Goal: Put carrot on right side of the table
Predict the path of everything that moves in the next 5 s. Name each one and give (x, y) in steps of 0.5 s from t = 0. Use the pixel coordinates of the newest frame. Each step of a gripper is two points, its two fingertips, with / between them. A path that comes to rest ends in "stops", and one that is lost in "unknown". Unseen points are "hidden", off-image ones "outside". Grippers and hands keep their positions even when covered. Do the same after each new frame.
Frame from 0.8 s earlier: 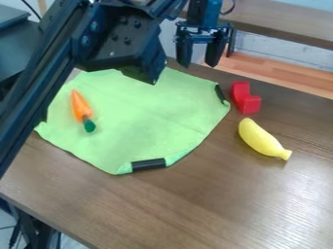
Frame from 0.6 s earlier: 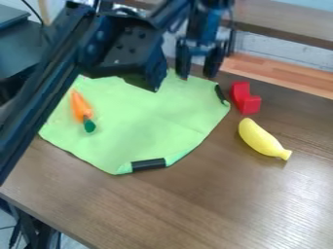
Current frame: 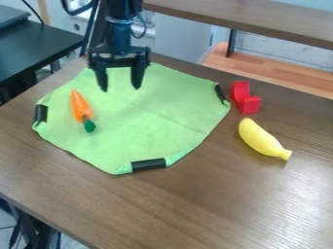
orange toy carrot: (83, 110) (83, 110) (83, 110) (83, 110) (83, 112) (88, 118) (121, 121) (164, 150) (198, 170) (224, 185) (224, 188)
black robot gripper: (105, 91)/(137, 89) (84, 95)/(118, 96) (68, 100)/(104, 103) (61, 109)/(96, 111) (68, 118)/(95, 118) (76, 126)/(100, 126) (107, 129)/(134, 131) (147, 154)/(176, 161) (181, 173)/(210, 183) (204, 186)/(236, 199) (196, 186)/(238, 201)

